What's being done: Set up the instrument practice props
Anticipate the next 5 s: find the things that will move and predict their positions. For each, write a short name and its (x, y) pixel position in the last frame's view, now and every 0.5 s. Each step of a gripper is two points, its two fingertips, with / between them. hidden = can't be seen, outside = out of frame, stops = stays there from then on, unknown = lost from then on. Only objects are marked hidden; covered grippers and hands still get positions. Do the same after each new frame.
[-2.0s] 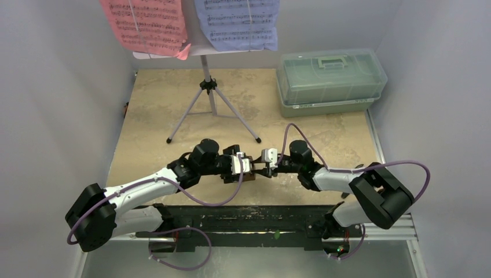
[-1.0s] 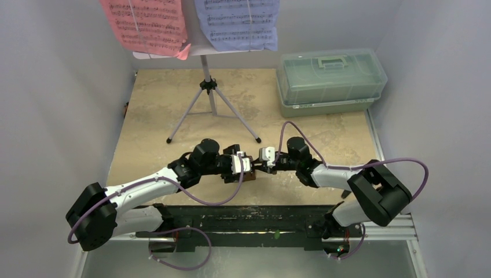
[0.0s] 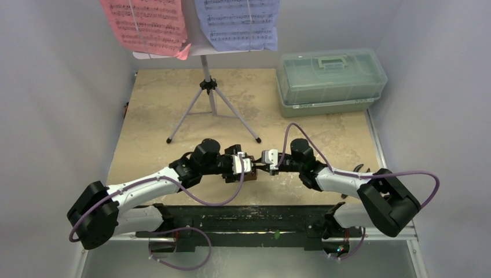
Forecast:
robot's left gripper: (245, 157)/(247, 174) (244, 154)/(246, 178) (235, 149)/(240, 175) (231, 136)/(239, 148) (241, 142)/(244, 146) (241, 148)/(244, 151) (242, 149)/(244, 151) (243, 150)/(244, 152) (241, 158)/(242, 160) (228, 141)/(239, 154) (224, 140)/(239, 152)
robot's right gripper: (251, 166)/(251, 163) (250, 173)/(252, 149) (255, 164)/(267, 145) (258, 154)/(269, 143) (255, 149)/(256, 145) (250, 150)/(250, 149) (248, 152)/(248, 152) (245, 149)/(245, 149) (243, 142)/(244, 142) (250, 139)/(256, 135) (254, 156)/(259, 154)

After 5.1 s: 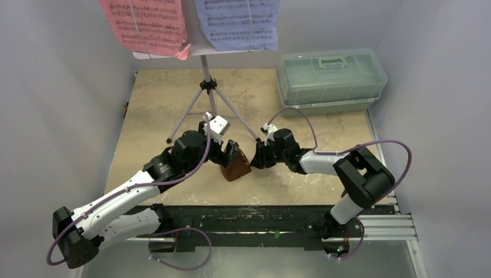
robot's left gripper: (220, 138)/(237, 150) (214, 145)/(228, 151) (218, 149)/(225, 151) (220, 150)/(223, 151) (219, 150)/(222, 151) (216, 151)/(224, 155) (199, 112)/(220, 125) (197, 99)/(220, 114) (209, 117)/(230, 130) stops
robot's right gripper: (250, 164)/(256, 161) (239, 170)/(244, 165) (234, 158)/(236, 153) (230, 153)/(232, 151) (231, 146)/(234, 143) (230, 143)/(235, 139) (260, 116)/(276, 99) (284, 113)/(306, 99) (240, 153)/(250, 149) (230, 167)/(238, 161) (245, 140)/(261, 130)

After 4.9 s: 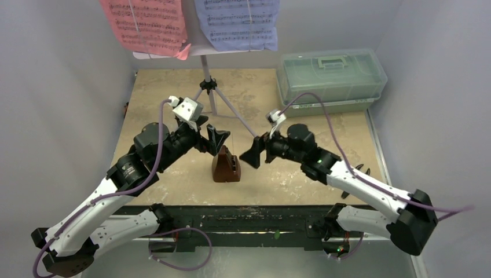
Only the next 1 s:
robot's left gripper: (208, 117)/(229, 131) (182, 93)/(208, 106) (147, 81)/(178, 95)
robot's right gripper: (240, 156)/(254, 145) (305, 90)/(333, 85) (390, 80)/(421, 81)

